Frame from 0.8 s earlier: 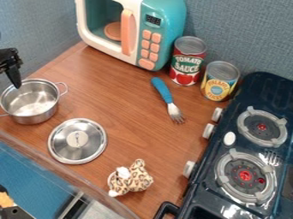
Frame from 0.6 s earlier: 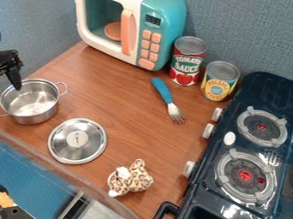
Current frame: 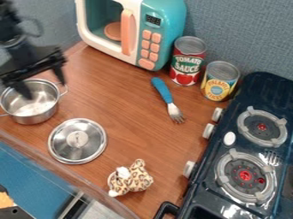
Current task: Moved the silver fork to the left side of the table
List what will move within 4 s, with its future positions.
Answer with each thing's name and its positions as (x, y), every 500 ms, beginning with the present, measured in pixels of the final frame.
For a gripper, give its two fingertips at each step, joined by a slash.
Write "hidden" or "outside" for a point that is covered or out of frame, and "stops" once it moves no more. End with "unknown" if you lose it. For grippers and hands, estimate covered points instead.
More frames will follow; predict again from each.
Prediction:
silver fork with blue handle: (168, 100) (168, 100) (168, 100) (167, 100) (166, 100) (156, 99) (126, 76) (104, 67) (91, 70)
black robot gripper: (30, 99)/(64, 85) (110, 85)/(140, 71) (147, 88)/(176, 80) (152, 93)/(173, 88) (156, 99)/(171, 96) (149, 99)/(162, 97) (117, 77)/(130, 73) (95, 69)/(107, 64) (84, 74)/(94, 68)

